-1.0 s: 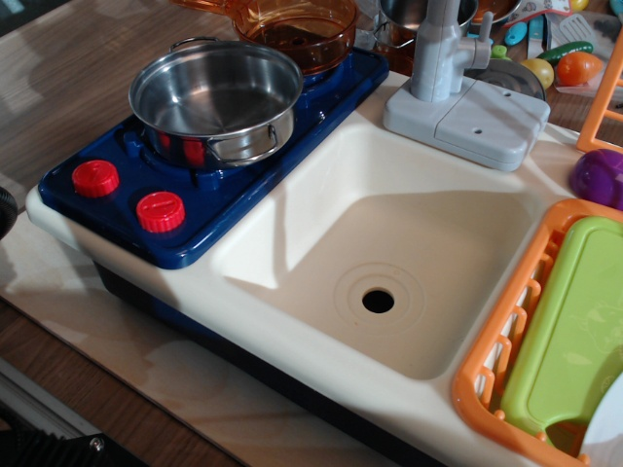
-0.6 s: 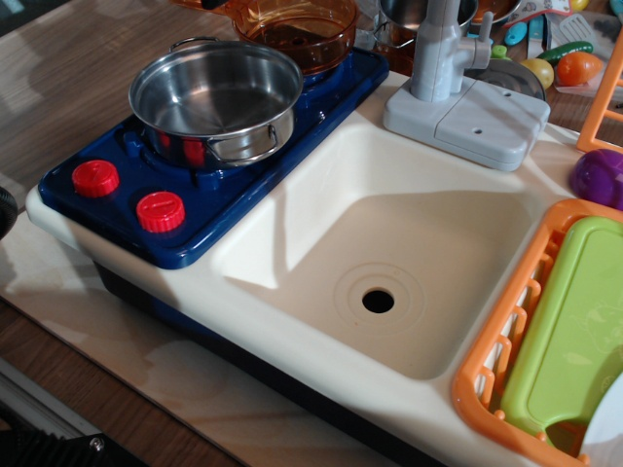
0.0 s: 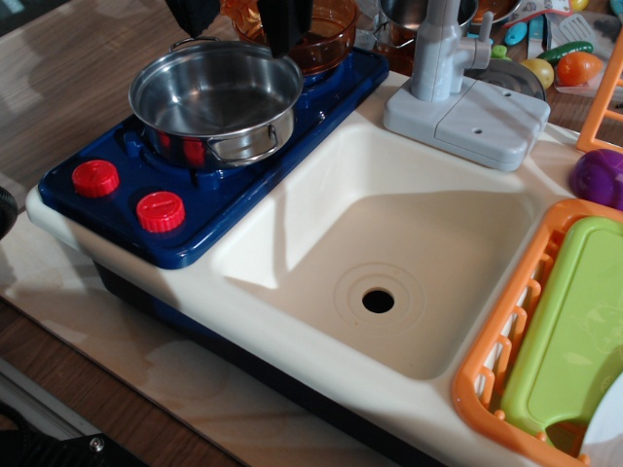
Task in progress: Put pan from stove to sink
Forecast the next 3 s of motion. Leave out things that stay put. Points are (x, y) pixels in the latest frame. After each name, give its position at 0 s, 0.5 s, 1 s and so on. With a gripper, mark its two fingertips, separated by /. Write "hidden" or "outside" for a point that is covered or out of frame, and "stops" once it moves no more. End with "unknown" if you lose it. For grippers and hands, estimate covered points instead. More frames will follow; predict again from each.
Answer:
silver metal pan: (216, 103) (216, 103) (216, 103) (211, 106) (227, 118) (345, 167) (419, 211)
black robot gripper: (195, 37)/(278, 57) (214, 85)/(298, 100) (228, 120)/(311, 132) (251, 136)/(297, 150) (286, 146)/(313, 159) (410, 193)/(436, 204) (473, 213)/(521, 226)

